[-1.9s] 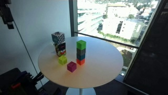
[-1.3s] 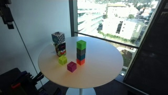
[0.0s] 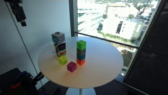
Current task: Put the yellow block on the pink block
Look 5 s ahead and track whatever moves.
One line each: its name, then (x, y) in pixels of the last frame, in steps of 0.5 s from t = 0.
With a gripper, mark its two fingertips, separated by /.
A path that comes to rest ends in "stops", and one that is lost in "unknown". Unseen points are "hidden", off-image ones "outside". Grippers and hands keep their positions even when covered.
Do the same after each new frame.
gripper: (24, 26)/(20, 22) (36, 26)/(33, 22) (47, 28)/(42, 25) (54, 32)/(48, 28) (54, 31)/(48, 28) (55, 34)/(49, 30) (58, 40)/(52, 36) (61, 46)/(54, 41) (61, 47)/(54, 43) (61, 49)/(54, 44) (62, 53)/(56, 49)

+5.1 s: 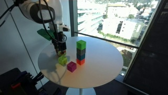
yellow block: (63, 60) (63, 60) (63, 60) (63, 60) (63, 60) (64, 59) (64, 58) (66, 56) (68, 57) (69, 58) (70, 59)
gripper: (62, 54)/(56, 49) (63, 57)/(57, 52) (64, 58)/(58, 54) (65, 59)/(59, 55) (66, 60)/(60, 56) (66, 60)/(63, 57) (67, 58)/(63, 55) (69, 55)/(65, 53) (71, 56)/(67, 54) (73, 58)/(69, 55) (73, 59)/(69, 56)

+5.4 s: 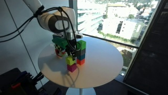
gripper: (74, 60)/(70, 57) (74, 61)/(70, 58) (75, 61)/(71, 58) (76, 63)/(69, 58) (75, 60)/(68, 55) (75, 58)/(68, 53) (74, 57)/(66, 52) (73, 53)/(65, 48) (71, 47)/(63, 43) (70, 43)/(61, 39) (68, 41)/(59, 37)

